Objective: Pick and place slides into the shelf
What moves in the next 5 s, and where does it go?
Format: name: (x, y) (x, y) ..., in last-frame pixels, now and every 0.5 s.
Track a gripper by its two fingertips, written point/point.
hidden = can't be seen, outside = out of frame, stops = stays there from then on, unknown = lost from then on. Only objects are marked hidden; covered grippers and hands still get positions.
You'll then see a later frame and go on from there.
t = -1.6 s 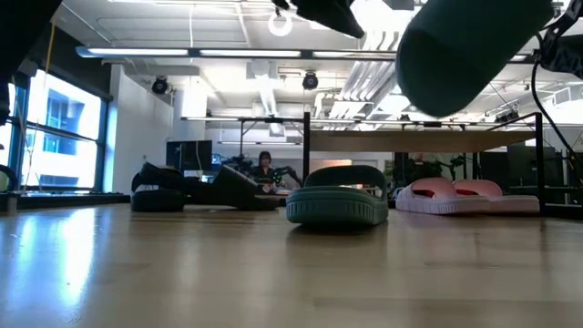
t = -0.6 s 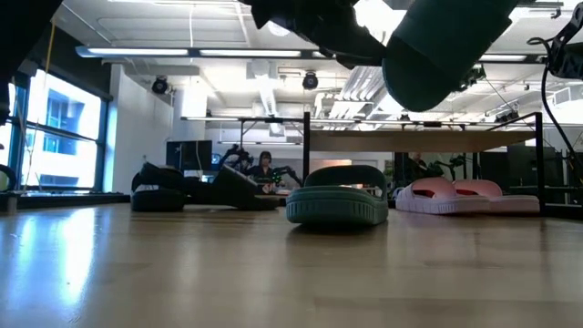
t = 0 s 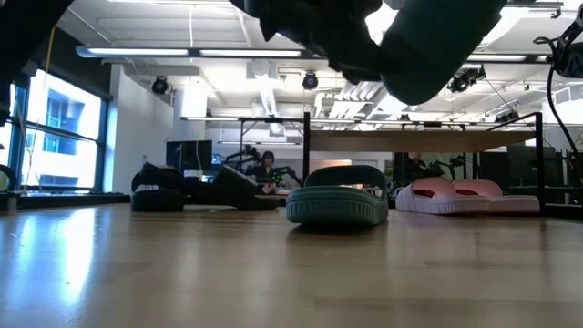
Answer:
dark green slide sandal: (442, 38) (441, 38) (441, 38) (421, 32) (389, 20) (372, 24) (364, 32) (356, 41) (340, 44) (327, 39) (327, 41)
robot's left gripper: (403, 79)/(401, 73) (407, 81)/(407, 79) (406, 84)/(406, 83) (362, 73)/(362, 73) (325, 48)/(324, 48) (312, 49)/(311, 49) (312, 48)/(312, 48) (296, 66)/(296, 66) (267, 83)/(266, 82) (273, 72)/(272, 71) (269, 85)/(268, 84)

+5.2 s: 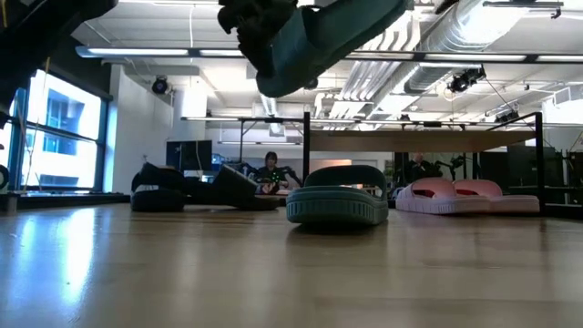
dark green slide sandal: (329, 44) (335, 45) (340, 44) (342, 40) (341, 39) (343, 39) (344, 39) (356, 45) (377, 54) (397, 64) (423, 93)
robot's left gripper: (272, 81)/(270, 80) (276, 87)/(275, 85) (278, 87)/(277, 85) (281, 82)/(279, 80) (281, 82)/(279, 80) (280, 82)/(279, 80) (281, 82)/(279, 80) (284, 85)/(276, 76) (287, 84)/(273, 63) (298, 66)/(280, 40) (296, 71)/(280, 50)
robot's right gripper: (436, 14)/(419, 0) (431, 4)/outside (423, 14)/(410, 0) (431, 5)/outside (438, 1)/outside (436, 19)/(416, 1) (419, 17)/(404, 3) (410, 9)/(407, 6) (419, 12)/(416, 8) (450, 31)/(446, 27) (510, 55)/(505, 54)

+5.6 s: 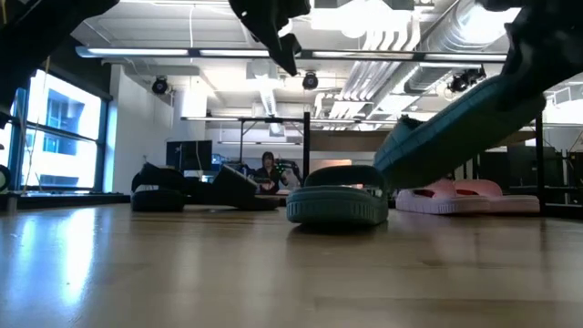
dark green slide sandal: (455, 133) (440, 155) (418, 169) (394, 182) (381, 190) (383, 192) (383, 193) (386, 195) (391, 197) stops
robot's right gripper: (502, 106)/(500, 103) (461, 140)/(460, 137) (430, 149)/(431, 146) (407, 162)/(408, 159) (406, 183)/(406, 180) (411, 188)/(411, 185) (411, 195)/(412, 184) (402, 198)/(404, 185) (407, 202)/(407, 183) (413, 206)/(409, 187) (423, 162)/(416, 148)

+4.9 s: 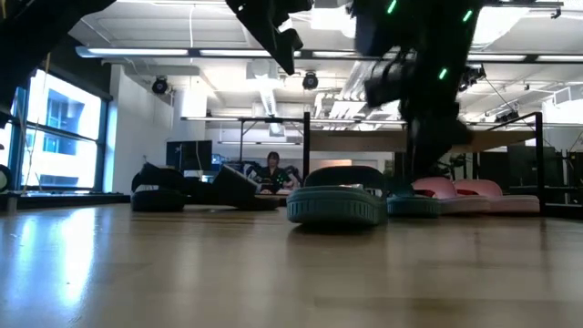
robot's left gripper: (291, 74)/(273, 56) (290, 75)/(273, 57) (290, 75)/(273, 59) (290, 75)/(273, 58) (290, 75)/(273, 58) (290, 75)/(273, 58) (304, 53)/(274, 35) (357, 63)/(330, 79) (332, 138)/(320, 174) (335, 170)/(329, 202) (336, 168)/(329, 201)
robot's right gripper: (417, 178)/(412, 162) (461, 168)/(459, 168) (429, 185)/(429, 185) (425, 211)/(425, 211) (414, 206)/(414, 206) (413, 205)/(413, 205) (428, 150)/(428, 150) (466, 120)/(466, 120) (465, 113)/(465, 113) stops

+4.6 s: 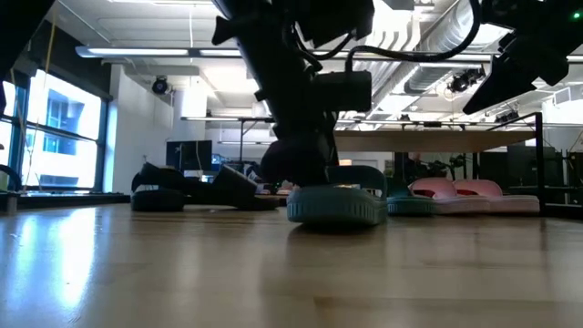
dark green slide sandal: (337, 198) (339, 198) (340, 199) (348, 184) (345, 178) (344, 179) (339, 182) (339, 187) (341, 192) (343, 194) (341, 181)
robot's left gripper: (337, 170)/(332, 202) (335, 168)/(329, 200) (341, 180)/(340, 191) (347, 176)/(347, 177) (331, 158)/(331, 158) (330, 164)/(330, 164) (326, 167)/(326, 167) (331, 171)/(331, 171) (333, 170)/(334, 175) (333, 166)/(334, 169) (330, 155)/(330, 155)

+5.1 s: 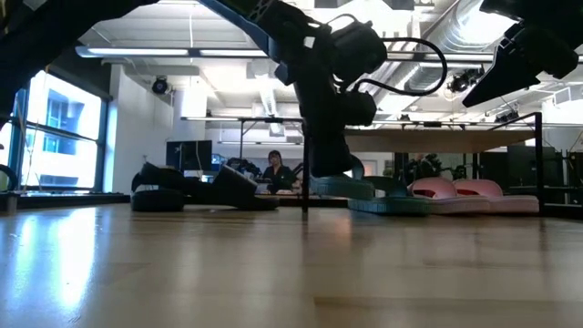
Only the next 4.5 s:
dark green slide sandal: (341, 179) (343, 177) (343, 181) (343, 188) (349, 195) stops
robot's left gripper: (329, 155)/(329, 155) (331, 154)/(331, 154) (335, 161)/(335, 161) (336, 165)/(336, 167) (338, 163)/(339, 174) (347, 154)/(347, 165) (361, 134)/(359, 140) (377, 194)/(377, 195) (366, 205)/(366, 205) (358, 203)/(358, 203)
robot's right gripper: (465, 105)/(465, 105) (465, 105)/(465, 105) (466, 107)/(466, 107) (466, 108)/(466, 108) (467, 108)/(467, 108) (468, 109)/(468, 109) (469, 110)/(469, 110) (477, 120)/(477, 120) (481, 141)/(481, 141) (482, 142)/(482, 142)

